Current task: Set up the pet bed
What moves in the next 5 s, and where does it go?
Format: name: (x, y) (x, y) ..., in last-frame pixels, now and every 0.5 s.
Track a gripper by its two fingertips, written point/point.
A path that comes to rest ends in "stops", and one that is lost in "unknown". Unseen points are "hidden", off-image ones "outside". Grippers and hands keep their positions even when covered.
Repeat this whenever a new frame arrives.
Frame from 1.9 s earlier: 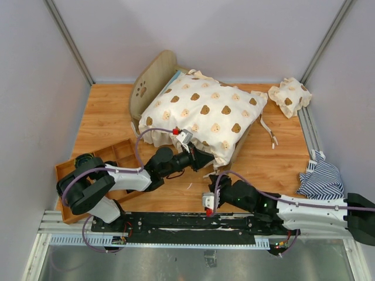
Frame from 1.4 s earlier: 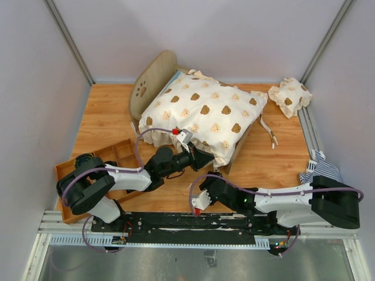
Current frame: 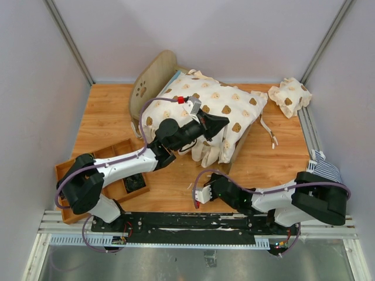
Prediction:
large bear-print ruffled cushion: (203, 115) (203, 115) (203, 115) (203, 115) (203, 115) (203, 115) (203, 116) (204, 115) (207, 113) (209, 112) (211, 114)
wooden pet bed frame: (193, 111) (193, 111) (193, 111) (193, 111) (193, 111) (193, 111) (193, 111) (194, 109) (197, 107) (200, 107) (202, 107)
robot's left gripper: (228, 120)/(228, 120) (234, 114)/(234, 114) (235, 106)/(235, 106) (232, 109)/(232, 109) (208, 165)/(209, 166) (197, 171)/(203, 178) (165, 124)/(180, 127) (119, 94)/(136, 91) (128, 93)/(145, 93) (133, 92)/(147, 92) (151, 104)/(151, 104)
robot's right gripper: (211, 175)/(211, 175) (208, 182)/(208, 182) (214, 183)/(214, 183) (214, 182)/(214, 182) (226, 163)/(235, 160) (247, 137)/(256, 139) (241, 141)/(249, 144) (242, 138)/(247, 139) (249, 132)/(254, 132) (253, 129)/(258, 129) (261, 130)/(265, 130)

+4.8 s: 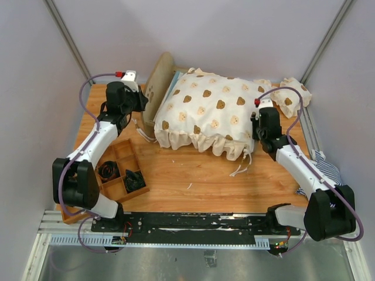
large bear-print ruffled cushion: (210, 112) (213, 118) (218, 118) (219, 118) (220, 117) (220, 117) (221, 116) stops
wooden pet bed frame: (201, 107) (204, 109) (211, 111) stops
robot's left gripper: (147, 99)/(148, 99) (148, 116)/(149, 116) (141, 117)/(153, 116) (136, 128)/(150, 129) (130, 138)/(149, 142) (121, 137)/(141, 139) (133, 137)/(148, 140) (155, 139)/(162, 144) (173, 138)/(176, 140) (177, 136)/(181, 139) (180, 137)/(186, 141)
robot's right gripper: (256, 129)/(261, 129) (265, 127)/(268, 127) (269, 121)/(282, 119) (248, 120)/(263, 115) (184, 161)/(185, 145) (174, 151)/(173, 146) (178, 130)/(178, 130) (186, 116)/(186, 115) (187, 111)/(188, 111) stops

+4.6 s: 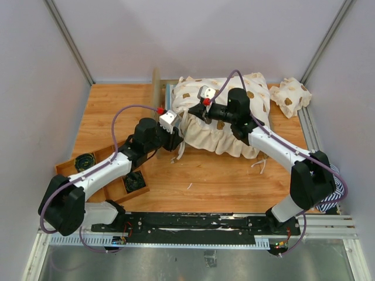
robot's left gripper: (179, 136)/(183, 139) (183, 140)/(186, 142) (178, 128)/(178, 128) (169, 111)/(169, 111) (164, 112)/(164, 112) (163, 120)/(163, 120) (164, 111)/(164, 111) (164, 124)/(164, 124) (164, 134)/(173, 139) (157, 144)/(167, 147) (157, 153)/(165, 155)
robot's right gripper: (188, 111)/(188, 110) (188, 110)/(188, 110) (188, 111)/(189, 111) (189, 111)/(189, 111) (189, 111)/(189, 111) (188, 112)/(189, 111) (188, 112)/(188, 112) (188, 112)/(188, 112) (184, 117)/(184, 117) (179, 119)/(179, 119) (173, 111)/(173, 111)

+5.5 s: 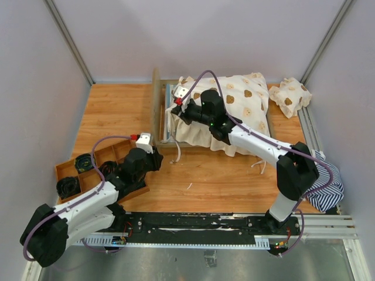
large bear-print ruffled cushion: (220, 114) (219, 111) (219, 110) (219, 109) (219, 109) (218, 109) (218, 109) (217, 109) (217, 108) stops
wooden pet bed frame: (212, 111) (209, 105) (209, 103) stops
robot's left gripper: (158, 155)/(162, 156) (153, 141)/(155, 141) (163, 139)/(167, 139) (161, 136)/(167, 137) (164, 126)/(171, 129) (161, 117)/(161, 117) (155, 122)/(162, 123) (147, 131)/(154, 130) (144, 131)/(151, 127) (143, 140)/(149, 134) (149, 146)/(154, 141)
robot's right gripper: (171, 111)/(171, 111) (171, 115)/(171, 115) (172, 117)/(172, 116) (171, 114)/(172, 114) (170, 110)/(170, 110) (170, 110)/(170, 110) (169, 111)/(170, 111) (171, 125)/(175, 113) (171, 140)/(170, 127) (174, 137)/(170, 127) (175, 129)/(175, 127)

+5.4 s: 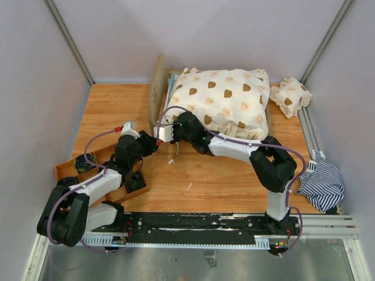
robot's left gripper: (154, 142)/(159, 140) (152, 139)/(158, 138) (156, 137)/(163, 135) (152, 133)/(161, 131) (151, 131)/(158, 129) (149, 134)/(157, 132) (138, 120)/(146, 118) (145, 123)/(155, 121) (154, 118)/(156, 118) (153, 116)/(155, 116) (154, 113)/(156, 112)
robot's right gripper: (173, 127)/(173, 124) (172, 123)/(172, 121) (169, 124)/(169, 122) (167, 123)/(168, 120) (168, 122)/(168, 120) (169, 121)/(170, 119) (173, 131)/(174, 128) (173, 132)/(174, 130) (174, 132)/(175, 129) (182, 131)/(188, 124) (169, 153)/(173, 148)

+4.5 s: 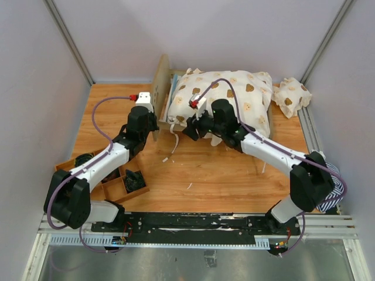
large bear-print ruffled cushion: (221, 106) (221, 102) (221, 101) (219, 100) (218, 99) (217, 98) (217, 99) (216, 101) stops
robot's left gripper: (153, 116)/(155, 116) (154, 113)/(156, 112) (155, 113)/(158, 113) (153, 113)/(156, 112) (152, 113)/(155, 112) (152, 113)/(155, 112) (151, 113)/(154, 113) (152, 117)/(155, 117) (149, 118)/(157, 115) (151, 143)/(160, 140) (162, 150)/(165, 149)
robot's right gripper: (183, 131)/(189, 124) (167, 153)/(172, 148) (159, 138)/(163, 135) (159, 127)/(164, 125) (157, 125)/(163, 124) (158, 127)/(158, 127) (162, 139)/(162, 138) (168, 159)/(168, 159) (165, 158)/(166, 158) (162, 157)/(162, 157) (161, 159)/(161, 158)

